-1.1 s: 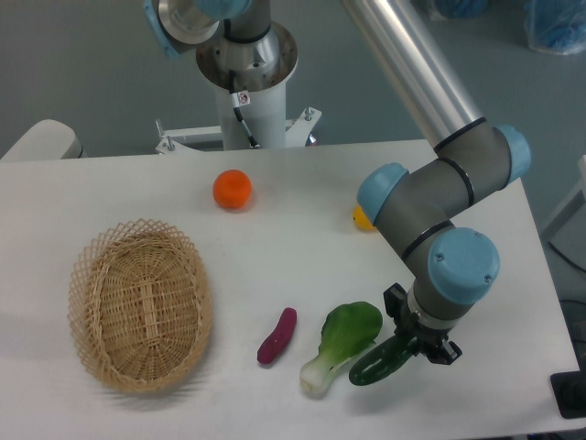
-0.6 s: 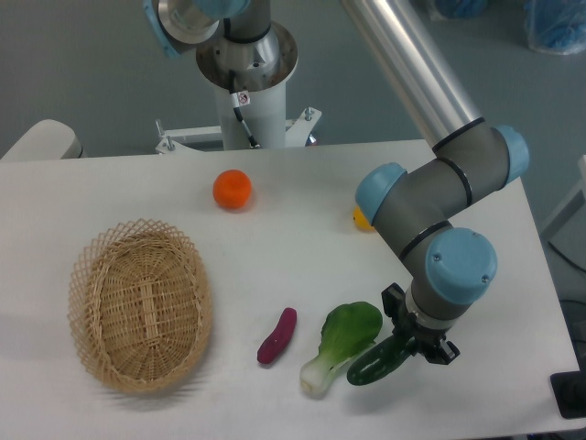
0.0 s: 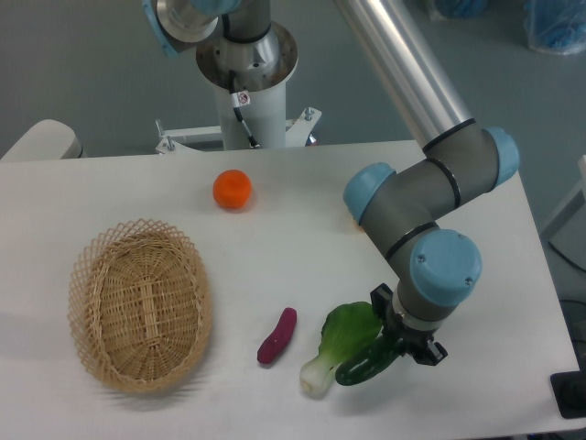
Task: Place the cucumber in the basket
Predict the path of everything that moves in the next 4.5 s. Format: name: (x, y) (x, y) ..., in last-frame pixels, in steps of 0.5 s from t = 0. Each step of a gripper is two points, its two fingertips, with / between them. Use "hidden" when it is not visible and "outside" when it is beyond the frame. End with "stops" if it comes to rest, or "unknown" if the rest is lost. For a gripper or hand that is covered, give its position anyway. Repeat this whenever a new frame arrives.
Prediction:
dark green cucumber: (376, 355) (322, 336) (261, 315) (186, 294) (153, 288) (149, 295) stops
gripper: (403, 350)/(392, 337) (370, 339)/(360, 327) (287, 308)/(278, 295) (206, 294)/(200, 280) (173, 289)/(169, 275) (169, 303)/(158, 265) (171, 316)/(158, 269) (250, 336)/(227, 290) (345, 354)/(318, 307) (408, 363)/(376, 317)

